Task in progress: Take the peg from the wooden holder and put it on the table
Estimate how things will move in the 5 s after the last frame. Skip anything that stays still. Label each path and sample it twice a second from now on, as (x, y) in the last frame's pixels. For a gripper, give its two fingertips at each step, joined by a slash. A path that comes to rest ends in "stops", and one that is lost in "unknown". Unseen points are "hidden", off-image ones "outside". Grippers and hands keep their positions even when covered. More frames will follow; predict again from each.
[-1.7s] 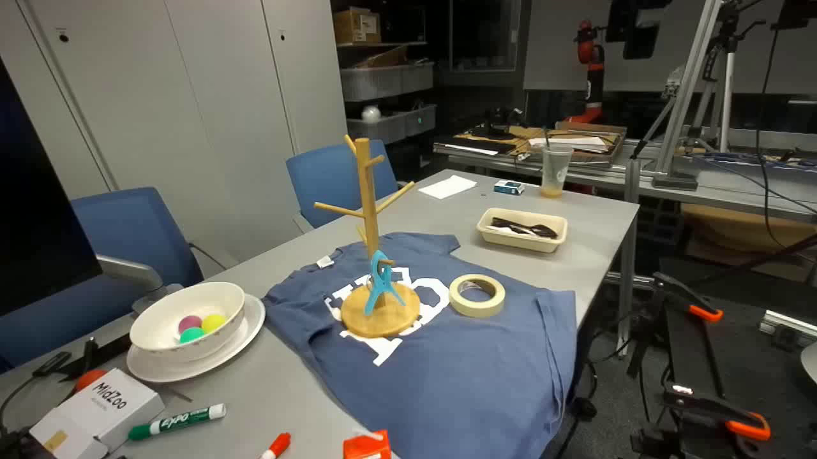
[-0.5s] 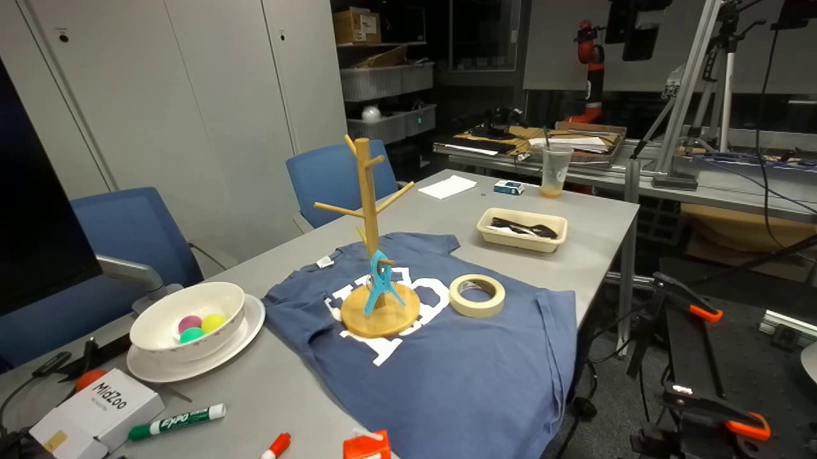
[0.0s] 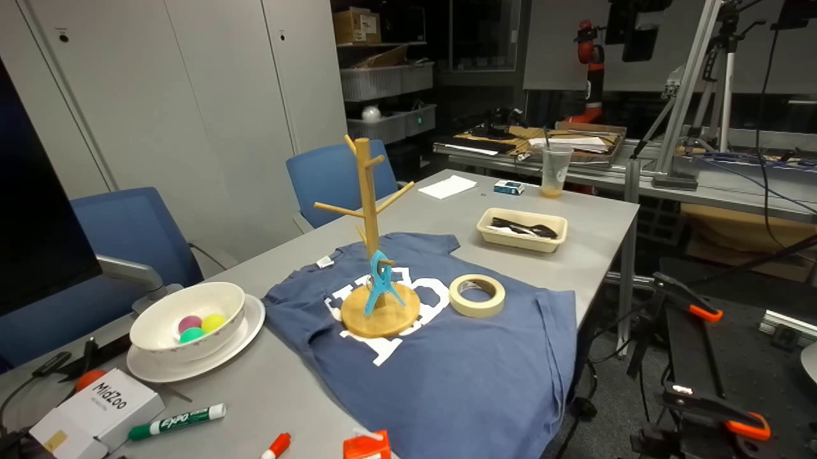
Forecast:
gripper: (617, 43)/(635, 60) (602, 54)/(616, 72) (564, 104)/(569, 128) (520, 156)/(516, 182) (507, 176)/(501, 204) (509, 185)/(502, 213) (497, 214)/(486, 239) (476, 238)/(463, 262) (471, 241)/(458, 266) (457, 245)/(443, 269) (429, 250)/(417, 274)

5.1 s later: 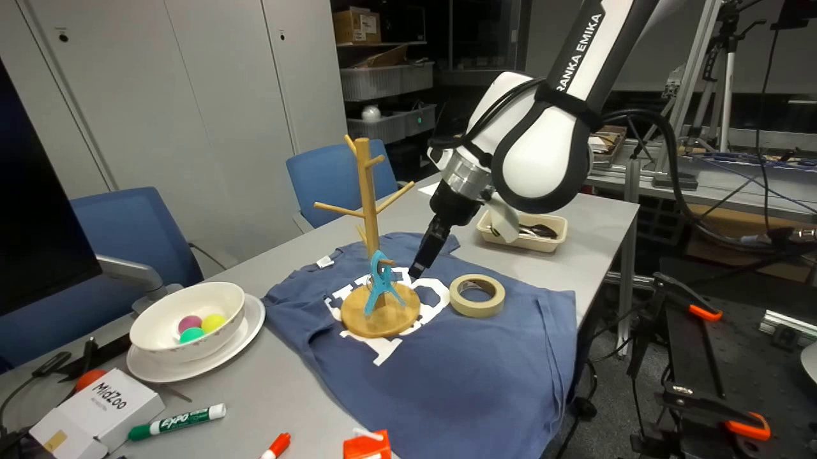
gripper: (425, 251)/(414, 275) (416, 258)/(408, 282) (415, 259)/(408, 284) (409, 262)/(403, 287) (396, 261)/(389, 286) (386, 272)/(381, 289) (382, 278)/(380, 287) (383, 279)/(381, 287) (386, 284)/(384, 293) stops

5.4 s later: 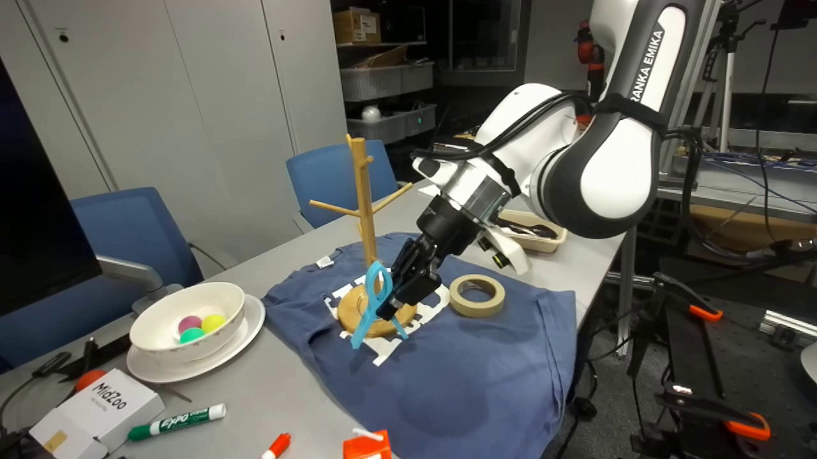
blue plastic peg: (377, 305) (405, 330) (435, 340) (453, 339) (465, 337) (461, 333) stops
gripper: (382, 305)/(383, 315) (411, 332)/(414, 343) (440, 339)/(443, 347) (458, 337)/(459, 343) (471, 336)/(470, 341) (468, 331)/(466, 335) (459, 325)/(453, 334) (463, 311)/(453, 326) (459, 286)/(451, 307) (456, 253)/(452, 278) (463, 224)/(462, 252)

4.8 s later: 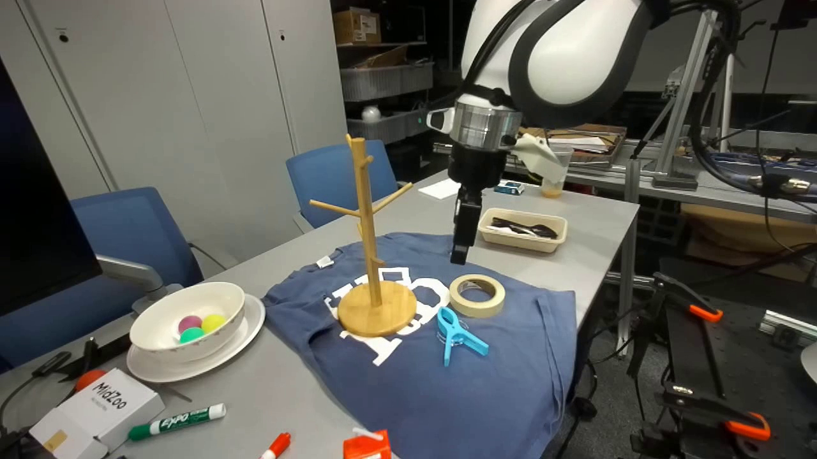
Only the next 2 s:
gripper: (460, 236)/(458, 262) (468, 212)/(466, 241) (469, 203)/(466, 233) stops

